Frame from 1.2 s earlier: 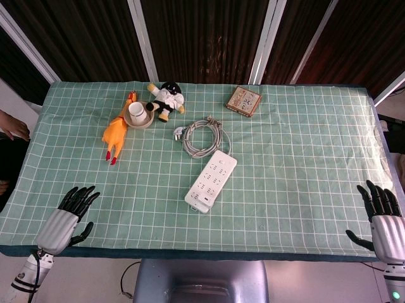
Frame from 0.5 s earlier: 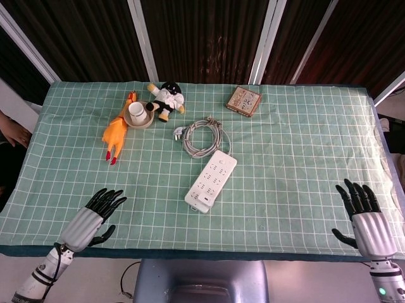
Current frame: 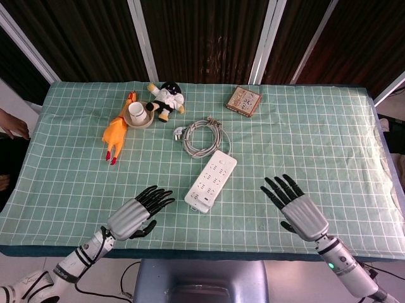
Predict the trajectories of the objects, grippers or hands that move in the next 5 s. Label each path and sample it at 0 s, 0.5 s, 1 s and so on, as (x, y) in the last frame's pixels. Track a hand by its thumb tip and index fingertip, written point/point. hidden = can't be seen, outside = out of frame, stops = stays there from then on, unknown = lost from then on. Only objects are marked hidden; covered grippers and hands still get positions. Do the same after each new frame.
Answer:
left robot hand: (155, 221)/(174, 199) (176, 215)/(196, 197) (180, 205)/(198, 189) (178, 205)/(196, 190) (181, 206)/(198, 191) (181, 207)/(198, 192) (181, 207)/(197, 193) (181, 208)/(198, 193) stops
right robot hand: (282, 222)/(261, 187) (241, 216)/(217, 198) (226, 211)/(206, 195) (224, 211)/(203, 197) (218, 211)/(198, 196) (212, 209)/(193, 194) (209, 208)/(192, 194) (208, 207)/(194, 195) stops
bystander's hand: (13, 138)/(29, 139) (7, 125)/(20, 125) (8, 125)/(21, 123) (9, 128)/(24, 127) stops

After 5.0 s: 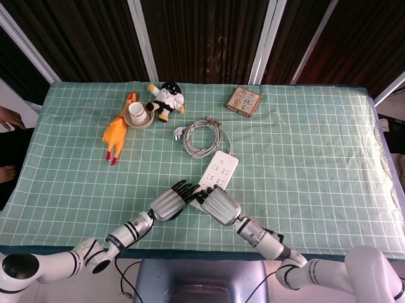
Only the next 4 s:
left robot hand: (182, 209)/(201, 193) (182, 209)/(201, 193) (183, 209)/(201, 193) (184, 210)/(202, 194) (184, 211)/(203, 195) (184, 212)/(203, 197) (183, 206)/(203, 190) (178, 206)/(197, 187) (172, 208)/(190, 186)
right robot hand: (208, 206)/(196, 197) (208, 206)/(196, 197) (208, 206)/(197, 197) (210, 206)/(199, 197) (212, 206)/(201, 197) (225, 201)/(212, 191) (256, 199)/(247, 189) (265, 203)/(254, 188) (268, 207)/(253, 187)

